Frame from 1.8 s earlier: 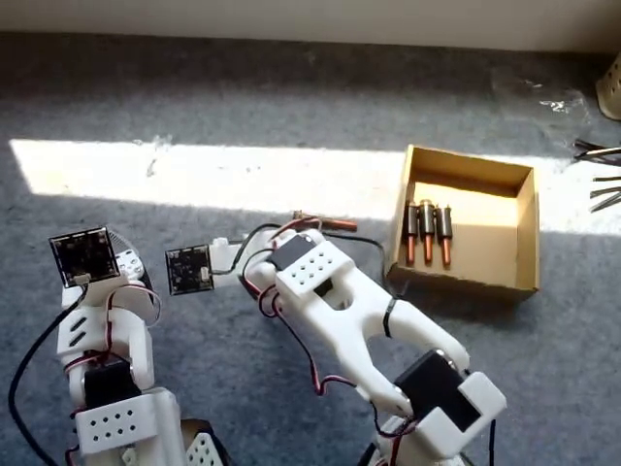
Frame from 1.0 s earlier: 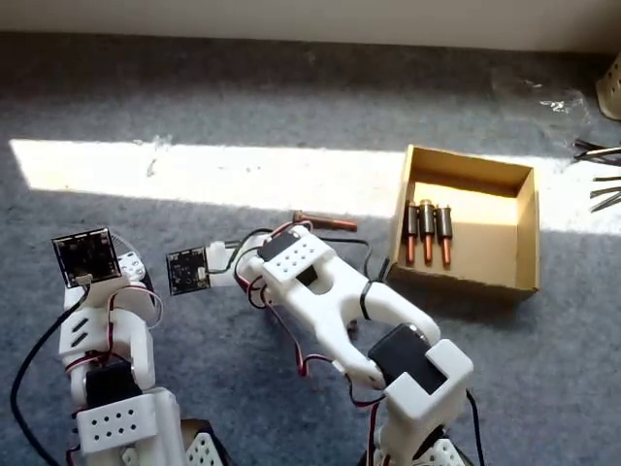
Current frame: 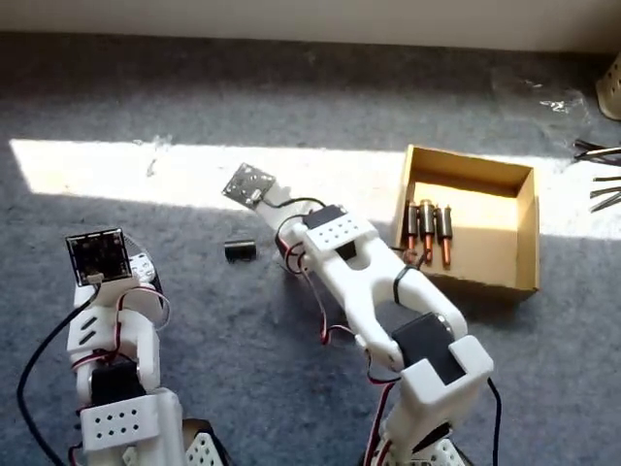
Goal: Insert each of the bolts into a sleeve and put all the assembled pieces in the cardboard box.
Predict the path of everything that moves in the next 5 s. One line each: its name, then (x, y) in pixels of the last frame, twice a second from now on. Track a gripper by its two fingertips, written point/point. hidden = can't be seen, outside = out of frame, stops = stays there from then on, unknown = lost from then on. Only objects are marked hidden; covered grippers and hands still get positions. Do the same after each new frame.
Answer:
black cylindrical sleeve: hidden hidden (336, 241) (360, 257) (380, 261) (386, 260) (392, 258) (401, 252) stops
left gripper: (113, 232)/(118, 230) (141, 230)/(146, 230) (152, 228)/(158, 228) (174, 227)/(180, 227) (188, 213)/(195, 213) (242, 217)/(250, 219) (291, 220)/(302, 225) (305, 224)/(322, 231) (294, 223)/(316, 221) (296, 223)/(318, 217) (298, 231)/(321, 218)
right gripper: (296, 263)/(310, 250) (304, 242)/(320, 229) (326, 241)/(343, 231) (347, 255)/(369, 249) (368, 257)/(390, 253) (374, 255)/(397, 253) (380, 253)/(403, 251) (389, 247)/(411, 246) stops

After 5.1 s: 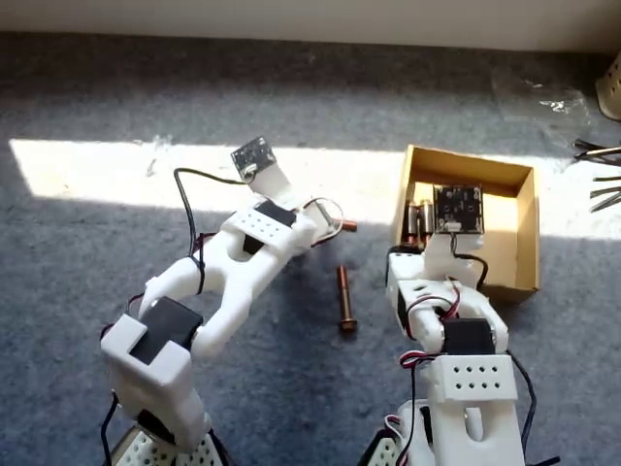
left gripper: (299, 236)/(321, 219) (303, 234)/(323, 217) (314, 229)/(336, 214) (307, 231)/(329, 214) (303, 230)/(325, 213) (302, 231)/(323, 213) (300, 230)/(323, 210) (311, 219)/(342, 197) (313, 227)/(353, 195) (302, 224)/(339, 193) (300, 223)/(336, 193)

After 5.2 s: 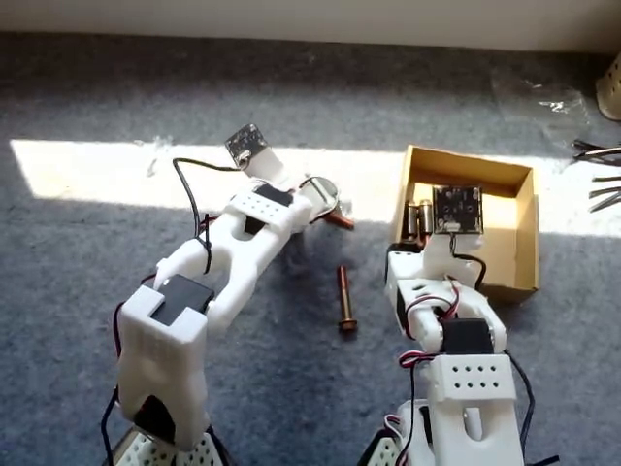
black cylindrical sleeve: (408, 250) (407, 250) (407, 250) (399, 254) (379, 261) (349, 263) (318, 265) (310, 237) (309, 236) (307, 247) (297, 258)
copper-coloured bolt: (324, 214) (320, 217) (306, 228) (285, 242) (259, 252) (243, 234) (227, 216) (213, 204) hidden (224, 172) (237, 172)
left gripper: (299, 222)/(335, 192) (299, 215)/(323, 197) (293, 216)/(305, 209) (278, 226)/(289, 224) (261, 233)/(272, 237) (244, 213)/(257, 217) (228, 193)/(242, 197) (212, 173)/(227, 178) (206, 160)/(222, 166) (212, 157)/(229, 162) (229, 156)/(246, 160)
right gripper: (395, 246)/(418, 246) (395, 246)/(418, 246) (394, 246)/(417, 246) (387, 249)/(410, 248) (367, 257)/(389, 253) (336, 261)/(357, 253) (306, 265)/(325, 253) (295, 236)/(319, 225) (292, 234)/(317, 223) (290, 243)/(316, 232) (280, 254)/(306, 242)

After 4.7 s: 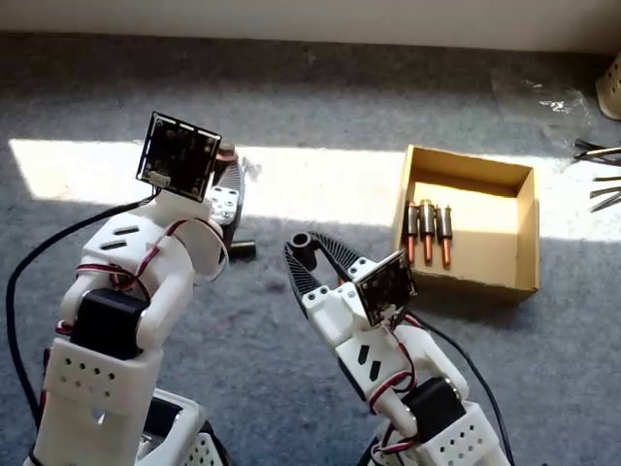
black cylindrical sleeve: (304, 250) (292, 262) (283, 272) (295, 259) (296, 255) (296, 254) hidden (297, 255) hidden hidden hidden
copper-coloured bolt: (224, 172) (246, 172) (264, 170) (284, 193) (285, 198) (286, 202) (292, 209) (289, 209) (292, 218) (295, 226) (298, 232)
left gripper: (216, 156)/(233, 161) (238, 156)/(256, 160) (256, 153)/(276, 155) (274, 178)/(295, 181) (275, 184)/(297, 188) (277, 187)/(298, 191) (283, 194)/(304, 198) (279, 193)/(301, 198) (283, 202)/(304, 208) (286, 211)/(307, 216) (289, 217)/(311, 221)
right gripper: (287, 247)/(313, 235) (276, 260)/(301, 246) (267, 270)/(291, 255) (281, 257)/(304, 244) (283, 252)/(306, 238) (283, 252)/(306, 238) (283, 252)/(308, 240) (283, 252)/(308, 239) (284, 252)/(309, 239) (286, 251)/(311, 239) (291, 246)/(316, 234)

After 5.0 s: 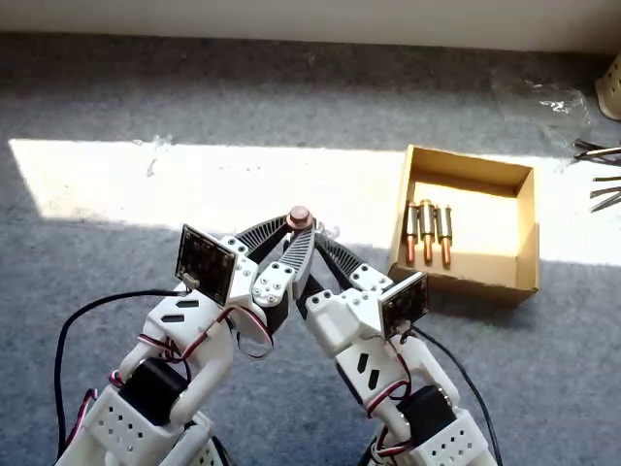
black cylindrical sleeve: hidden (303, 249) (310, 249) (367, 230) (425, 211) (471, 195) hidden hidden hidden hidden (462, 228)
copper-coloured bolt: (298, 232) (304, 246) (310, 247) (368, 230) (425, 213) (470, 202) (469, 216) (468, 230) (467, 239) stops
left gripper: (289, 217)/(311, 221) (292, 210)/(333, 225) (255, 191)/(309, 206) (236, 195)/(273, 205) (217, 200)/(236, 204) (202, 203)/(208, 204) (203, 205)/(209, 206) (204, 207)/(210, 208) (188, 208)/(194, 209) (147, 209)/(153, 209) (106, 210)/(112, 209)
right gripper: (291, 246)/(316, 234) (293, 244)/(319, 234) (298, 245)/(325, 233) (355, 226)/(382, 218) (413, 207)/(438, 204) (459, 194)/(483, 195) (458, 206)/(480, 206) (457, 218)/(478, 218) (438, 219)/(457, 217) (389, 204)/(410, 196) (341, 188)/(362, 176)

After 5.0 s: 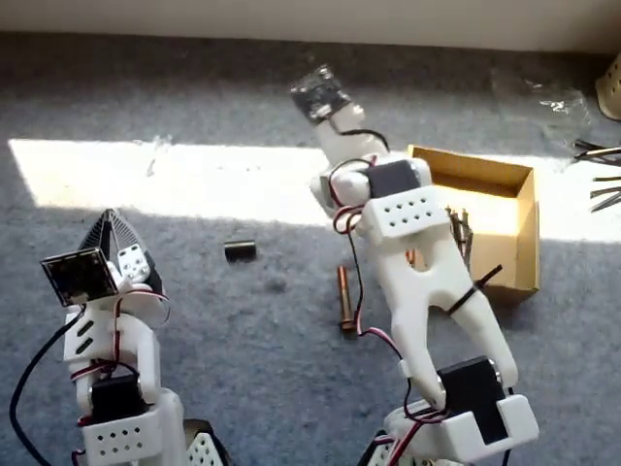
black cylindrical sleeve: (240, 250) hidden hidden hidden hidden hidden hidden hidden hidden hidden (349, 216)
left gripper: (106, 210)/(112, 209) (89, 218)/(95, 217) (72, 227)/(78, 226) (55, 236)/(61, 234) (55, 236)/(61, 234) (55, 236)/(61, 234) (55, 236)/(61, 234) (58, 235)/(64, 233) (66, 233)/(72, 231) (107, 224)/(113, 223) (148, 233)/(154, 233)
right gripper: (341, 188)/(362, 176) (308, 213)/(322, 194) (275, 238)/(282, 213) (243, 262)/(243, 232) (242, 264)/(241, 238) (243, 262)/(242, 241) (245, 256)/(245, 237) (252, 245)/(256, 227) (266, 229)/(275, 212) (274, 230)/(287, 210) (323, 222)/(344, 208)

